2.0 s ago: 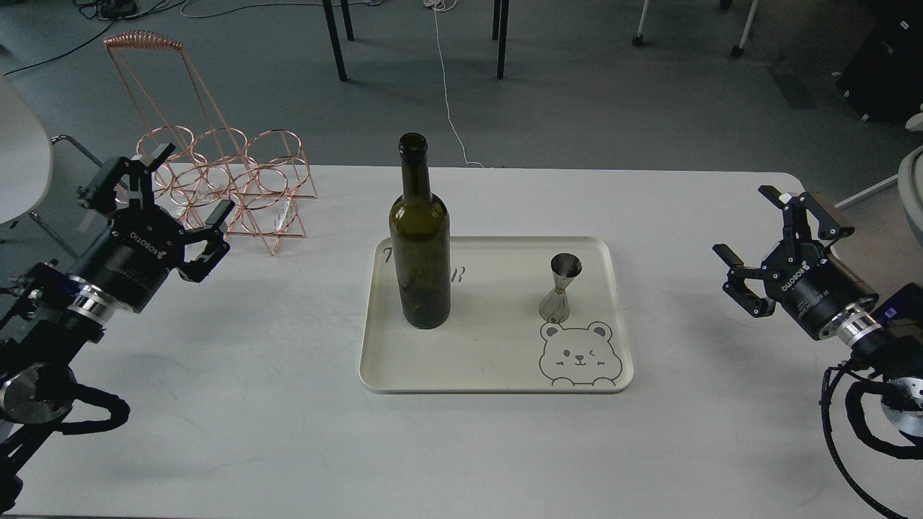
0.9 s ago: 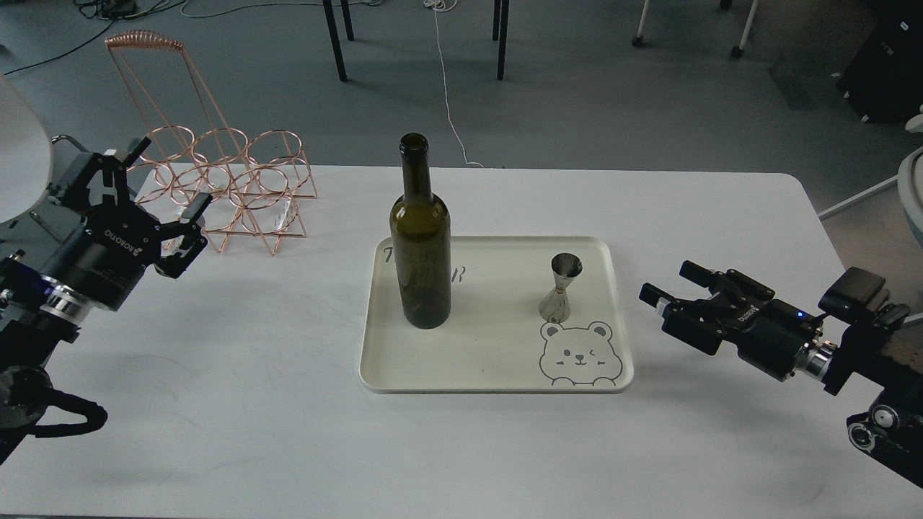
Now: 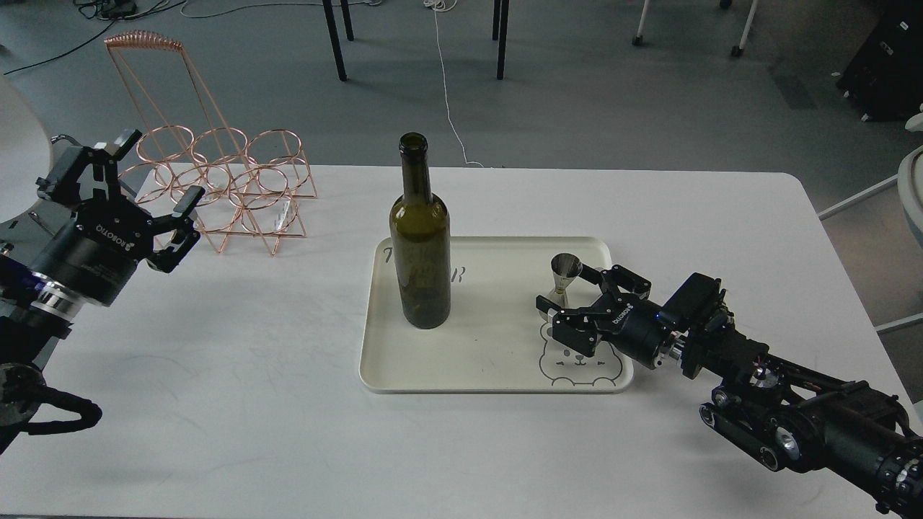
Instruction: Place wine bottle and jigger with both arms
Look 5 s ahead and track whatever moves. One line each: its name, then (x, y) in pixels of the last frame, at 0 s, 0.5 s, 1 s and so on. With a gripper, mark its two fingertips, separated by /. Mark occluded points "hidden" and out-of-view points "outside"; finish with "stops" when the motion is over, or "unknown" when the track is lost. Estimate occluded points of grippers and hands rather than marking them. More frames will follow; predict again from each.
steel jigger: (560, 288) (561, 287) (618, 234) (759, 242) (760, 269) (753, 277) stops
robot's left gripper: (142, 139)/(204, 191) (136, 135)/(199, 187) (134, 134)/(198, 186) (136, 135)/(199, 187) (139, 136)/(201, 189) (141, 140)/(202, 192) (140, 141)/(202, 194) (141, 141)/(203, 193) (143, 141)/(204, 193) (136, 135)/(187, 190) (271, 136)/(260, 147)
robot's right gripper: (541, 300)/(572, 272) (541, 279)/(547, 273) (599, 218)/(606, 214) (735, 219)/(743, 218) (737, 250)/(748, 249) (729, 257)/(741, 256) (725, 265)/(755, 261) (744, 274)/(792, 268) (757, 312)/(802, 303) (758, 171)/(760, 211) (757, 148)/(721, 207)

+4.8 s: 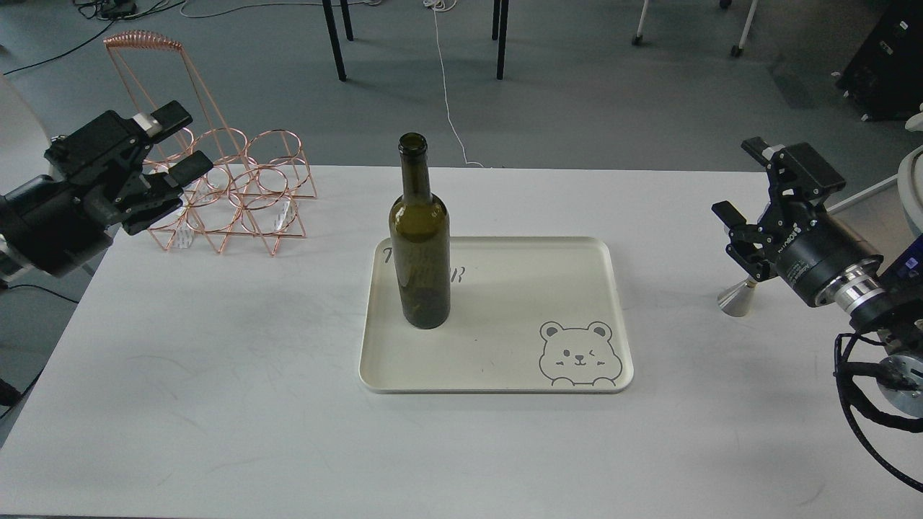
dark green wine bottle: (421, 245) (421, 245) (421, 245) (421, 245) (423, 245) (415, 176) (281, 87) (203, 77) (215, 91) (226, 105) (229, 118)
robot's left gripper: (193, 114)/(215, 160) (384, 193)/(348, 150) (412, 223)/(376, 179) (444, 190)/(416, 158) (448, 166)/(437, 154) (458, 116)/(452, 109) outside outside outside outside (216, 8)/(207, 4)
robot's right gripper: (750, 143)/(719, 201) (750, 158)/(715, 216) (754, 156)/(719, 214) (752, 160)/(718, 218) (751, 161)/(717, 219) (752, 164)/(719, 221) (753, 164)/(719, 221) (752, 166)/(719, 223) (752, 171)/(720, 227) (753, 174)/(721, 230) (752, 180)/(720, 236)

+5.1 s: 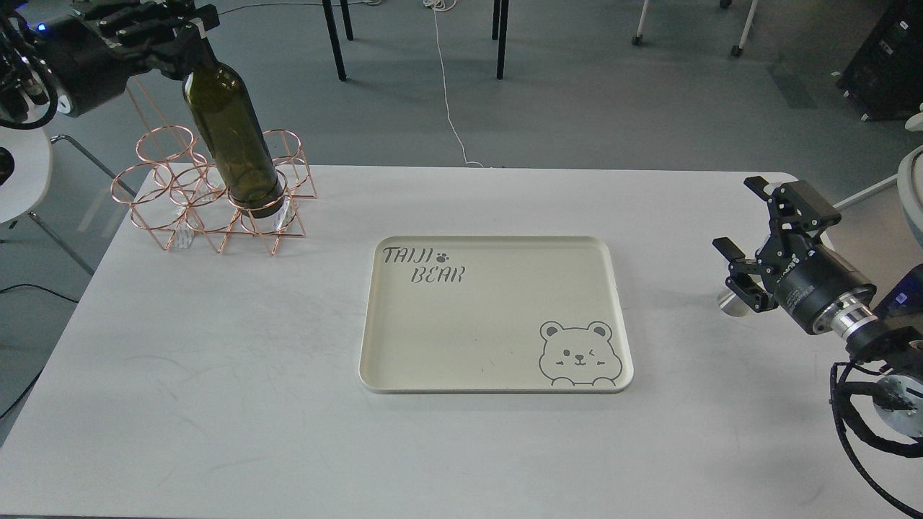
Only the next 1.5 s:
dark green wine bottle: (229, 121) (239, 143) (243, 154) (247, 163)
robot's left gripper: (213, 17)/(204, 13) (227, 45)/(216, 41) (236, 78)/(216, 72) (241, 84)/(190, 69)

